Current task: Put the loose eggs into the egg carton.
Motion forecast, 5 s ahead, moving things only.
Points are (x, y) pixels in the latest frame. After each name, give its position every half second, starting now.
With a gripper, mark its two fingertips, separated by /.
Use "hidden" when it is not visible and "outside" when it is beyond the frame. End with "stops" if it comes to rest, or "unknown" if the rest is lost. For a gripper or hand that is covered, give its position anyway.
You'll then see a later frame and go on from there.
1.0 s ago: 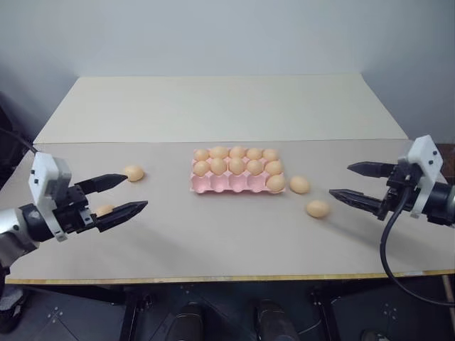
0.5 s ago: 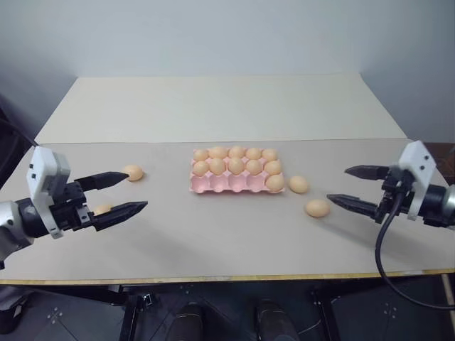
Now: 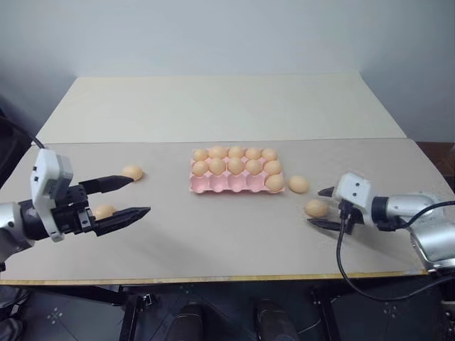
light brown egg: (318, 209) (300, 181) (270, 171) (256, 181) (256, 181) (254, 180) (255, 180) (249, 180) hidden (256, 180) (256, 180)
light brown egg: (299, 185) (297, 184) (297, 184) (299, 184) (299, 184) (297, 182) (300, 180) (264, 168) (234, 178) stops
left gripper: (134, 180)/(151, 208) (135, 173)/(153, 203) (136, 170)/(155, 199) (132, 172)/(150, 200) (127, 172)/(146, 199) (129, 170)/(148, 197) (128, 171)/(146, 198) (129, 174)/(147, 200) (130, 176)/(149, 202) (120, 178)/(140, 202) (115, 191)/(134, 209)
right gripper: (317, 193)/(307, 220) (296, 170)/(288, 191) (268, 155)/(260, 177) (288, 155)/(272, 182) (330, 161)/(311, 186) (318, 169)/(302, 189) (295, 173)/(285, 185) (256, 158)/(248, 173) (233, 159)/(220, 180) (283, 145)/(265, 171) (294, 152)/(276, 179)

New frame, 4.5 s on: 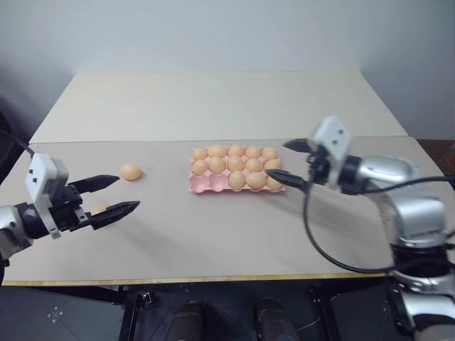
light brown egg: (102, 215) (103, 214) (103, 214) (114, 194) (163, 167) (210, 174) (213, 181) (220, 180) stops
light brown egg: (131, 172) (131, 172) (131, 172) (134, 172) (139, 171) hidden (127, 174) (135, 171) (134, 171) (134, 172) (204, 161)
left gripper: (120, 178)/(140, 202) (115, 191)/(134, 209) (111, 204)/(128, 215) (117, 188)/(133, 196) (162, 158)/(178, 171) (191, 156)/(206, 171) (151, 140)/(170, 161) (102, 168)/(126, 184) (119, 157)/(142, 163) (134, 164)/(150, 170) (207, 152)/(223, 166)
right gripper: (283, 145)/(265, 171) (294, 152)/(276, 179) (304, 159)/(287, 188) (309, 160)/(291, 190) (312, 160)/(293, 189) (314, 160)/(294, 188) (316, 156)/(294, 185) (311, 158)/(292, 185) (313, 154)/(292, 182) (317, 154)/(295, 181) (318, 154)/(295, 180)

